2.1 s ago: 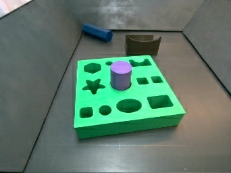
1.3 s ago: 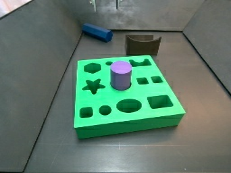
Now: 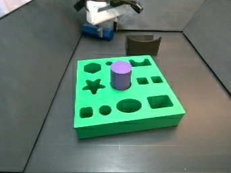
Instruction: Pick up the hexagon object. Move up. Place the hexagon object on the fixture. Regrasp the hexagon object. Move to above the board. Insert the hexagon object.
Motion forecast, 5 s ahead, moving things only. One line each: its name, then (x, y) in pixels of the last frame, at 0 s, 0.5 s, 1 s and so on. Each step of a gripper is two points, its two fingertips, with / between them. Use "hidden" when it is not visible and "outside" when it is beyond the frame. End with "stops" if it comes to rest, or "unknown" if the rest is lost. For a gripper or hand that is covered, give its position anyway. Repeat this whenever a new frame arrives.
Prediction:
blue hexagonal peg: (97, 32) (100, 30) (100, 30) (100, 28) (100, 23) (101, 15) hidden hidden hidden hidden hidden
gripper: (115, 31)/(103, 37) (112, 36)/(107, 39) (112, 37)/(107, 39) (113, 36)/(108, 39) (113, 28)/(108, 31) (114, 19)/(108, 22) (114, 9)/(108, 11) outside outside outside outside

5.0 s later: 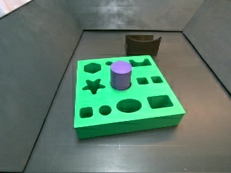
blue hexagonal peg: hidden (146, 4) (143, 8) (142, 11) (143, 19) (142, 28) (142, 34) stops
gripper: outside (155, 7)/(143, 8) (155, 7)/(143, 8) (155, 7)/(142, 7) (153, 14)/(141, 13) (151, 32)/(140, 32) (151, 37)/(140, 37) (159, 36)/(135, 35) (163, 16)/(137, 15) outside outside

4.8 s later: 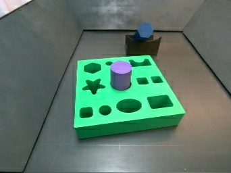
blue hexagonal peg: (142, 35) (142, 35) (142, 35) (142, 35) (142, 35) (142, 35) (142, 35) (142, 35) (142, 35) (146, 30) (153, 15)
gripper: outside outside outside outside outside outside outside (160, 16)/(136, 14) (158, 33)/(135, 33) (153, 34)/(142, 34) (160, 16)/(147, 17)

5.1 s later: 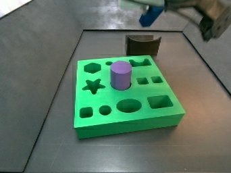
blue hexagonal peg: (154, 11) hidden hidden hidden (133, 0) (114, 1) (110, 3) (102, 9) (93, 23) (90, 35) (84, 39)
gripper: (162, 10)/(148, 12) outside outside outside outside outside outside outside (99, 8)/(82, 5) (97, 25)/(82, 22) (92, 33)/(78, 30)

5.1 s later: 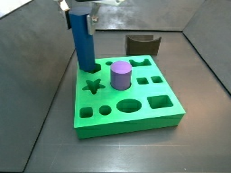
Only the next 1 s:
blue hexagonal peg: (83, 40) (92, 40) (90, 49)
green shape-sorting board: (126, 94) (129, 94) (129, 97)
gripper: (90, 33)/(76, 30) (98, 32)/(84, 30) (96, 45)/(82, 43)

